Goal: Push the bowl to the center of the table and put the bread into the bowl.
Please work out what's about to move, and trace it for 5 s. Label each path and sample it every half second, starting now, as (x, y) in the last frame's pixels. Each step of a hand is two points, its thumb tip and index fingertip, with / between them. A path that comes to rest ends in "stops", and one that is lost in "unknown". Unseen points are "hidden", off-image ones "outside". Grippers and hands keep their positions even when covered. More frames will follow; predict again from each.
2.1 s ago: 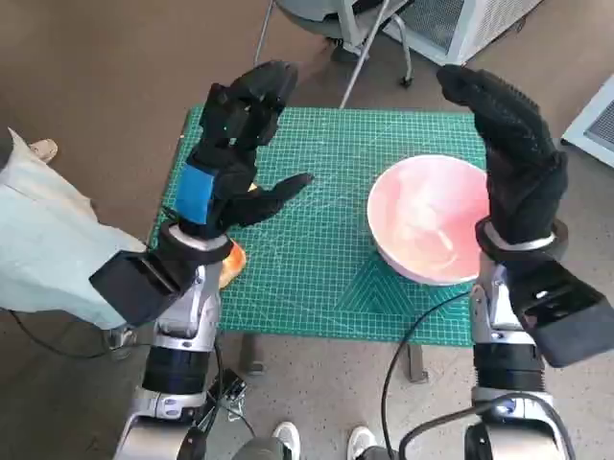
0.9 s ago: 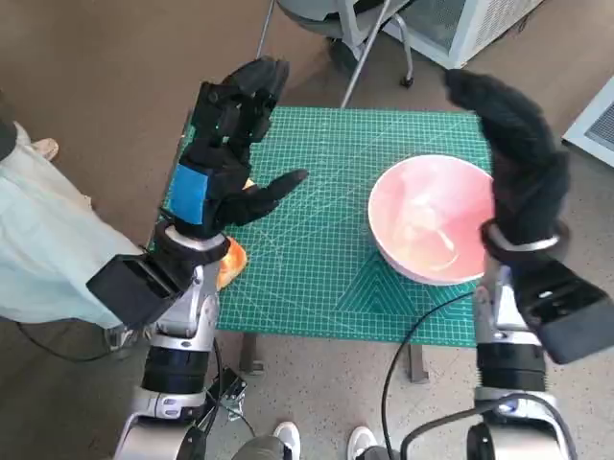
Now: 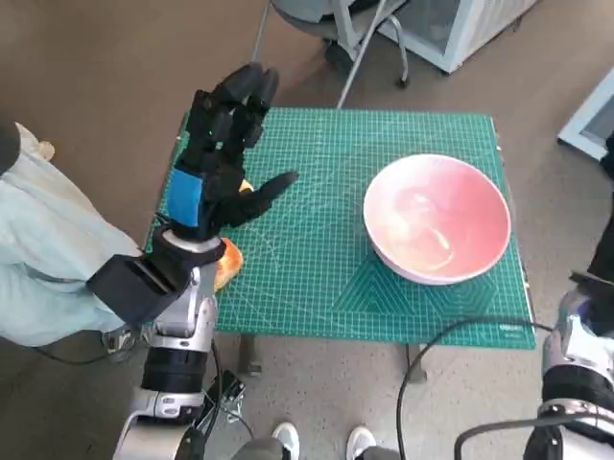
pink bowl: (438, 219) (438, 219) (438, 219) (407, 218) (373, 215) (348, 213) stops
long golden bread: (208, 270) (208, 270) (208, 270) (208, 270) (208, 270) (208, 270) (208, 270) (208, 270) (208, 270) (207, 269) (203, 252)
hand on the left: (296, 175)/(274, 70) (287, 175)/(266, 72) (278, 174)/(257, 75) (257, 185)/(236, 85) (238, 194)/(211, 93) (226, 205)/(194, 107) (217, 237)/(187, 140) (220, 263)/(203, 176) (229, 267)/(218, 199) (230, 270)/(220, 214) (226, 259)/(226, 212)
hand on the right: (612, 182)/(608, 142) (586, 191)/(565, 165) (558, 200)/(521, 188) (519, 175)/(483, 169) (488, 153)/(451, 150) (469, 141)/(431, 139) (486, 116)/(442, 106) (507, 93)/(439, 57) (513, 123)/(418, 57) (515, 133)/(412, 62) (515, 136)/(413, 66)

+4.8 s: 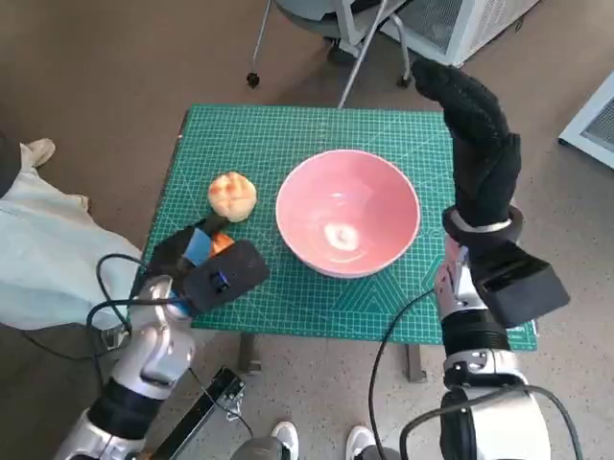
long golden bread: (206, 264) (199, 235) (214, 176) (294, 150) (332, 179) (362, 214) (337, 224) stops
hand on the left: (228, 267)/(226, 219) (223, 247)/(226, 200) (242, 198)/(248, 142) (313, 180)/(336, 130) (339, 204)/(368, 163) (320, 221)/(369, 149) (277, 187)/(315, 92) (235, 186)/(262, 98) (220, 194)/(243, 113) (233, 206)/(257, 139) (241, 196)/(267, 145)
hand on the right: (516, 135)/(413, 66) (514, 137)/(413, 67) (518, 137)/(419, 64) (519, 143)/(423, 67) (523, 147)/(428, 70) (532, 151)/(437, 76) (536, 151)/(441, 74) (541, 151)/(445, 73) (541, 150)/(445, 73) (542, 152)/(444, 73) (549, 159)/(446, 76)

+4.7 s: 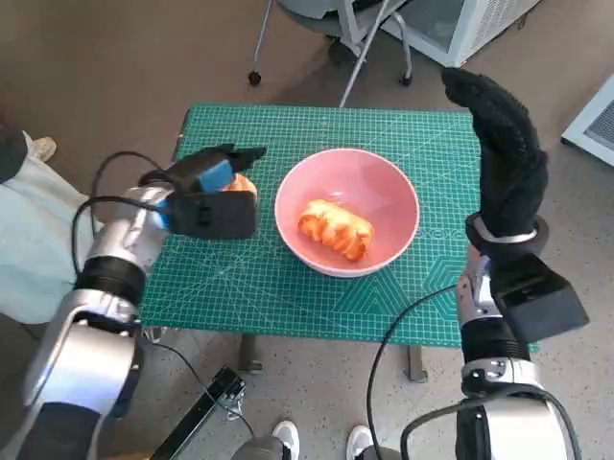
round bread bun: (233, 197) (230, 205) (228, 212) (225, 218) (225, 218) (225, 218) (225, 218) (225, 218) (226, 218) (227, 218) (232, 200)
hand on the left: (240, 211)/(266, 150) (242, 187)/(267, 141) (245, 163)/(269, 131) (244, 147)/(269, 122) (231, 163)/(263, 117) (219, 178)/(258, 112) (211, 192)/(247, 117) (214, 212)/(227, 149) (228, 237)/(243, 180) (233, 236)/(251, 184) (241, 219)/(261, 171)
hand on the right: (544, 153)/(444, 73) (552, 164)/(448, 78) (560, 174)/(452, 84) (567, 182)/(456, 88) (572, 183)/(460, 89) (577, 184)/(464, 90) (578, 185)/(465, 91) (569, 183)/(459, 92) (568, 183)/(458, 93) (571, 186)/(460, 96) (572, 188)/(460, 98)

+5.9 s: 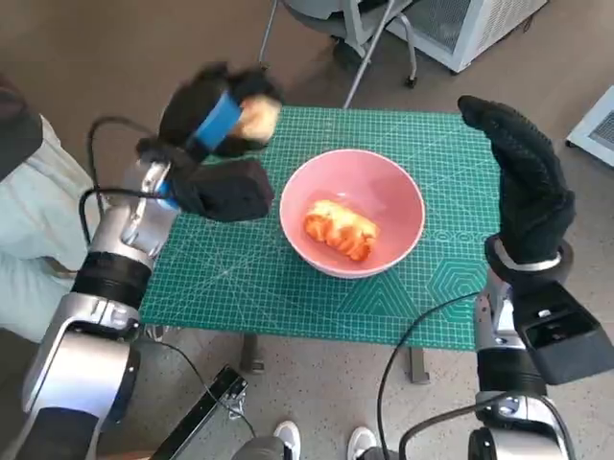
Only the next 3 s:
round bread bun: (251, 119) (342, 135) (354, 196) (372, 192) (365, 199) stops
hand on the left: (266, 145)/(281, 101) (350, 164)/(381, 117) (354, 231)/(399, 157) (360, 179)/(353, 56) (329, 158)/(311, 34) (303, 159)/(285, 33) (277, 161)/(259, 33)
hand on the right: (571, 194)/(460, 102) (565, 193)/(456, 103) (570, 194)/(458, 101) (570, 187)/(454, 96) (573, 176)/(453, 82) (568, 167)/(447, 73) (562, 157)/(441, 64)

